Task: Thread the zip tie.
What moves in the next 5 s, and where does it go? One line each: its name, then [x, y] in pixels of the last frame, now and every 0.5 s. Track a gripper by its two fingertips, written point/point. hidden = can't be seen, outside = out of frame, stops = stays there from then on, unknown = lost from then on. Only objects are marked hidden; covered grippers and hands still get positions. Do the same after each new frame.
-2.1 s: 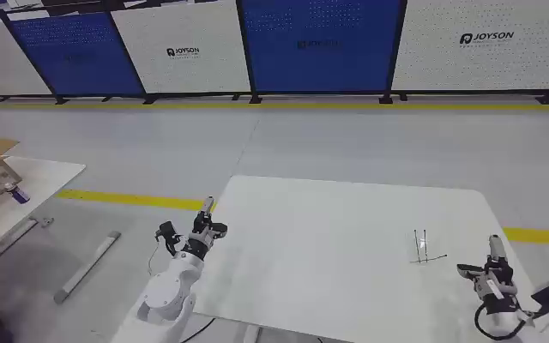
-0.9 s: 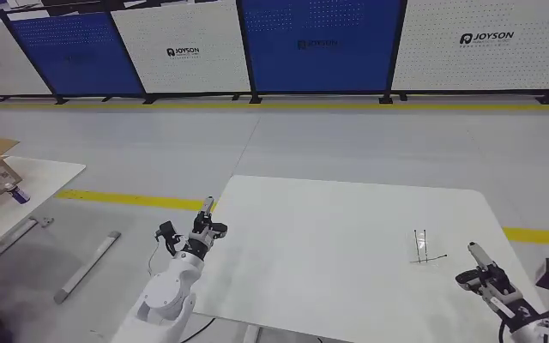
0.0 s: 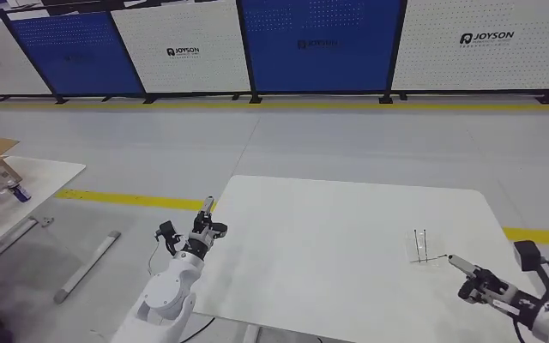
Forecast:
robot's right gripper: [451, 257]/[462, 287] [449, 252]/[460, 284] [449, 254]/[477, 279] [438, 251]/[472, 274] [446, 251]/[481, 272] [436, 251]/[467, 270] [434, 244]/[465, 265] [431, 243]/[462, 265] [426, 237]/[458, 259] [431, 241]/[462, 263] [438, 250]/[456, 263]

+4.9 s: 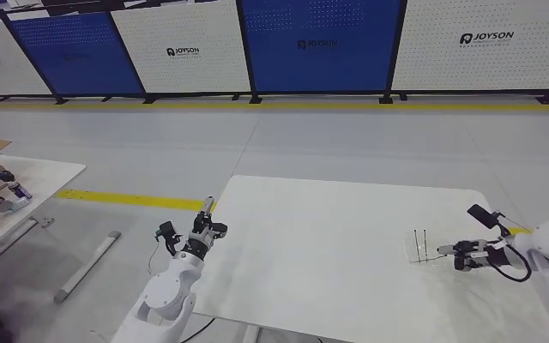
black zip tie: [429, 260] [429, 260] [429, 260] [429, 259] [432, 257] [437, 254] [437, 251] [423, 249] [405, 252] [395, 247] [383, 245]
robot's right gripper: [437, 249]/[457, 263] [439, 250]/[454, 262] [441, 252]/[450, 259] [442, 253]/[446, 255] [446, 251]/[447, 252] [455, 249]/[455, 249] [456, 249]/[456, 250] [437, 238]/[437, 238] [426, 248]/[426, 248] [416, 242]/[417, 242] [398, 241]/[398, 241]

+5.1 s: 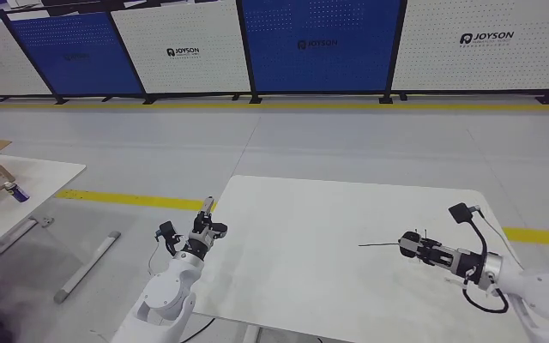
black zip tie: [380, 244] [377, 237] [373, 235] [370, 232] [364, 231] [351, 233] [339, 239] [333, 239] [330, 240] [323, 241] [319, 242]
robot's left gripper: [220, 224]/[209, 196] [220, 224]/[209, 196] [220, 224]/[209, 196] [221, 225]/[211, 195] [228, 235]/[221, 198] [249, 244]/[243, 205] [265, 248]/[257, 206] [274, 249]/[261, 205] [291, 258]/[280, 209] [305, 260]/[293, 209] [310, 264]/[298, 212]
robot's right gripper: [398, 241]/[398, 241] [396, 234]/[396, 234] [393, 233]/[394, 232] [393, 227]/[393, 227] [383, 227]/[383, 227] [366, 229]/[367, 228] [353, 234]/[353, 234] [347, 236]/[347, 235] [340, 235]/[340, 235] [333, 236]/[333, 236] [328, 237]/[328, 236]

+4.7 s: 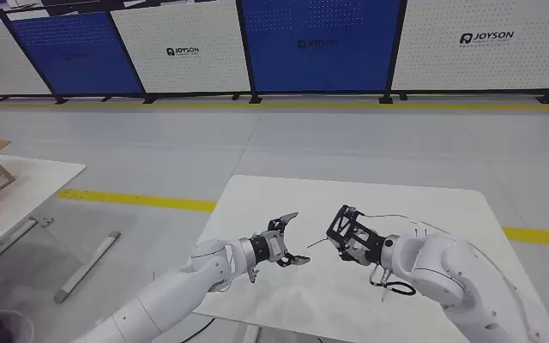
robot's left gripper: [309, 260]/[296, 209] [318, 268]/[306, 215] [320, 266]/[307, 213] [324, 255]/[316, 226] [327, 253]/[321, 230] [324, 240]/[324, 239] [325, 239]/[324, 238] [313, 233]/[313, 233] [311, 236]/[311, 236] [308, 236]/[308, 236] [312, 239]/[312, 239]
robot's right gripper: [328, 237]/[328, 237] [328, 237]/[328, 236] [328, 237]/[328, 236] [328, 237]/[328, 236] [328, 237]/[328, 236] [328, 237]/[328, 236] [327, 238]/[328, 237] [341, 253]/[368, 226] [344, 259]/[365, 245] [346, 250]/[351, 254] [339, 249]/[344, 255]

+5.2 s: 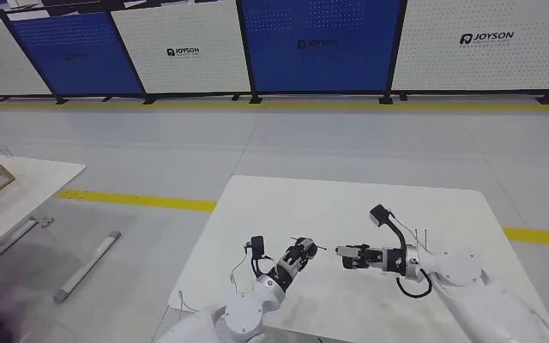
robot's left gripper: [312, 238]/[312, 238] [314, 238]/[314, 238] [319, 239]/[319, 239] [318, 239]/[318, 239] [319, 240]/[319, 240] [314, 251]/[320, 231] [311, 252]/[319, 229] [306, 255]/[318, 235] [309, 253]/[313, 227] [313, 256]/[317, 233] [317, 246]/[319, 236]
robot's right gripper: [338, 250]/[342, 257] [336, 245]/[339, 256] [331, 245]/[334, 256] [329, 248]/[330, 253] [330, 250]/[330, 250] [330, 251]/[330, 251] [330, 254]/[330, 254] stops

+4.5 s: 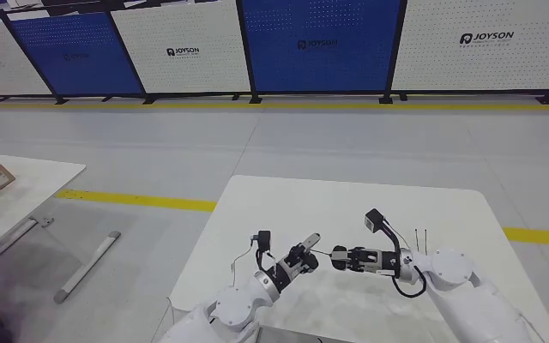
black zip tie: [314, 250] [314, 250] [314, 250] [314, 250] [314, 250] [314, 249] [314, 249] [315, 249] [315, 251] [315, 240] [312, 231]
robot's left gripper: [313, 256]/[317, 233] [317, 246]/[319, 236] [320, 245]/[321, 244] [319, 250]/[321, 242] [321, 247]/[321, 247] [320, 247]/[320, 246] [317, 246]/[317, 246] [320, 247]/[320, 246] [320, 251]/[320, 250] [318, 231]/[318, 230] [317, 228]/[317, 228]
robot's right gripper: [330, 255]/[330, 256] [330, 255]/[330, 256] [330, 255]/[330, 256] [330, 255]/[330, 256] [330, 255]/[330, 256] [334, 250]/[335, 258] [355, 247]/[350, 258] [361, 245]/[353, 258] [380, 248]/[366, 261] stops

